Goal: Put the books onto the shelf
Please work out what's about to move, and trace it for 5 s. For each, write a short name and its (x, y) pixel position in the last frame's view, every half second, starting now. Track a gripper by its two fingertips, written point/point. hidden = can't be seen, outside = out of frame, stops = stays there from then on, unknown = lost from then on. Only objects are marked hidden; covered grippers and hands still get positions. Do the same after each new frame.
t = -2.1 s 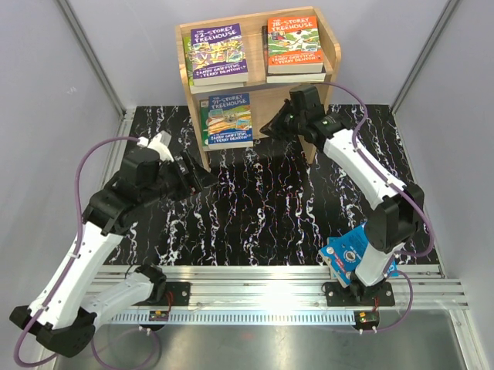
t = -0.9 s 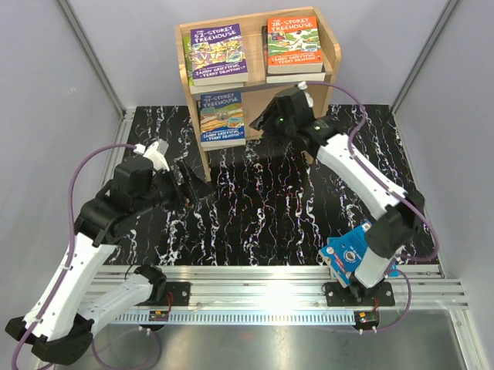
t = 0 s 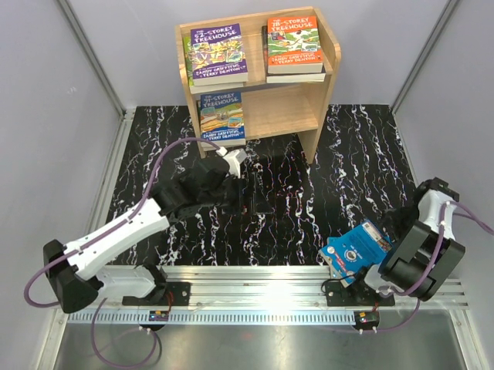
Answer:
blue book with barcode and yellow spine: (357, 254) (353, 251) (337, 246) (320, 244) (318, 244) (314, 245) (292, 250) (290, 252) (293, 252) (297, 252) (291, 227)
light blue 26-Storey Treehouse book: (361, 257) (358, 256) (346, 248) (328, 243) (326, 243) (322, 243) (298, 245) stops
robot's left gripper: (251, 210)/(271, 210) (240, 216)/(260, 216) (234, 223)/(255, 223) (232, 222)/(253, 221) (236, 219)/(257, 217) (235, 216)/(256, 215) (225, 214)/(246, 211) (229, 257)/(251, 256) (258, 253)/(278, 249) (276, 257)/(288, 253) (282, 230)/(283, 230)
robot's right gripper: (381, 229)/(389, 253) (406, 227)/(411, 250) (373, 229)/(374, 234) (307, 173)/(312, 181) (366, 210)/(369, 215) (352, 228)/(356, 238) (310, 215)/(316, 224) (320, 191)/(336, 209) (299, 218)/(314, 238) (299, 228)/(314, 246) (300, 218)/(316, 236)

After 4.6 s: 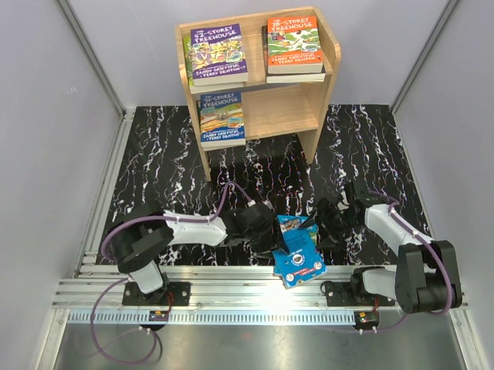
blue book with barcode and yellow spine: (297, 252) (290, 221) (278, 200) (275, 168) (282, 155) (290, 143) (295, 130) (298, 141) (304, 156) (307, 149) (305, 124)
robot's left gripper: (276, 256)/(288, 252) (280, 219)/(282, 219) (266, 199)/(268, 198) (270, 161)/(271, 160) (278, 149)/(278, 148) (275, 143)/(276, 142) (279, 131)/(279, 129) (286, 138)/(287, 137) (282, 153)/(283, 151) (235, 165)/(247, 158) (212, 189)/(225, 186)
robot's right gripper: (299, 229)/(314, 247) (299, 209)/(315, 227) (295, 193)/(306, 215) (294, 181)/(301, 204) (298, 166)/(301, 190) (306, 159)/(303, 184) (311, 158)/(308, 185) (306, 146)/(307, 169) (311, 162)/(313, 167) (314, 158)/(315, 164) (310, 125)/(310, 131)

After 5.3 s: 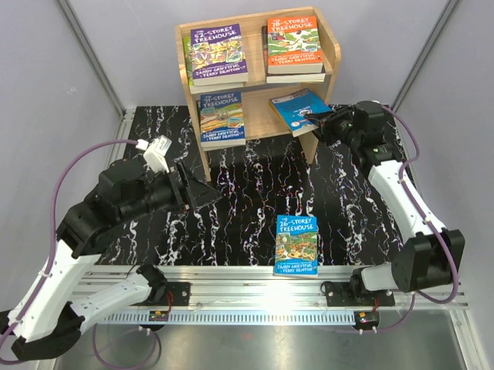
light blue 26-Storey Treehouse book: (296, 246) (296, 246) (296, 246) (296, 246) (296, 246) (298, 245) (302, 231) (304, 204) (300, 191) (300, 174) (302, 147)
robot's left gripper: (207, 197)/(221, 194) (200, 207)/(215, 204) (193, 206)/(208, 205) (197, 211)/(212, 210) (228, 245)/(250, 241) (271, 245)/(291, 239) (284, 246)/(301, 236) (281, 224)/(293, 213) (294, 197)/(296, 195) (294, 182)/(297, 180) (298, 148)/(299, 144)
robot's right gripper: (306, 117)/(307, 122) (302, 122)/(303, 128) (301, 108)/(304, 132) (304, 135)/(312, 160) (316, 237)/(333, 259) (308, 242)/(325, 262) (305, 240)/(308, 242) (304, 205)/(308, 210) (296, 193)/(309, 214) (297, 182)/(308, 203) (305, 160)/(308, 180)

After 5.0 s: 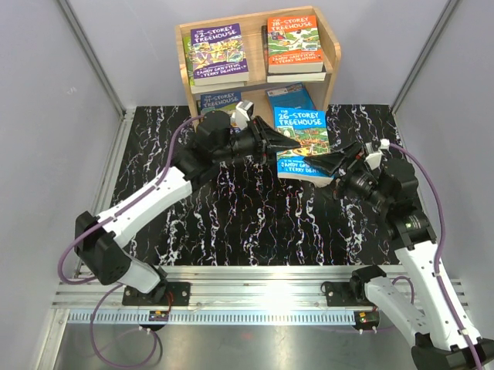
light blue 26-Storey Treehouse book: (303, 145) (292, 140) (290, 130) (295, 129) (299, 138) (300, 162) (295, 121) (297, 113) (298, 114) stops
robot's left gripper: (297, 147)/(299, 143) (287, 143)/(288, 139) (288, 134)/(288, 129) (294, 134)/(294, 129) (295, 143)/(295, 139) (277, 163)/(288, 147) (246, 182)/(259, 169) (232, 195)/(246, 183) stops
robot's right gripper: (305, 160)/(308, 179) (307, 161)/(307, 182) (310, 150)/(304, 171) (315, 141)/(309, 161) (317, 151)/(316, 157) (315, 171)/(316, 176) (306, 128)/(308, 133) (302, 120)/(304, 125) (314, 112)/(318, 133) (313, 117)/(319, 142) (309, 131)/(315, 156)

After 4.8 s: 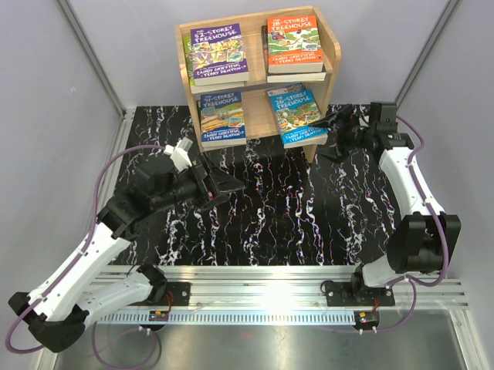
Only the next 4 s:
light blue 26-Storey Treehouse book: (299, 118) (299, 118) (298, 117) (294, 110) (293, 104) stops
robot's left gripper: (229, 197)/(244, 184) (229, 198)/(243, 186) (228, 199)/(242, 186) (226, 199)/(241, 187) (219, 200)/(234, 187) (216, 201)/(231, 188) (212, 198)/(230, 184) (170, 179)/(194, 169) (129, 176)/(161, 169)
robot's right gripper: (310, 126)/(316, 151) (310, 125)/(315, 151) (308, 117)/(310, 143) (299, 109)/(302, 135) (301, 99)/(304, 125) (304, 101)/(311, 126) (314, 118)/(325, 141) (342, 177)/(359, 186) (343, 195)/(363, 204)

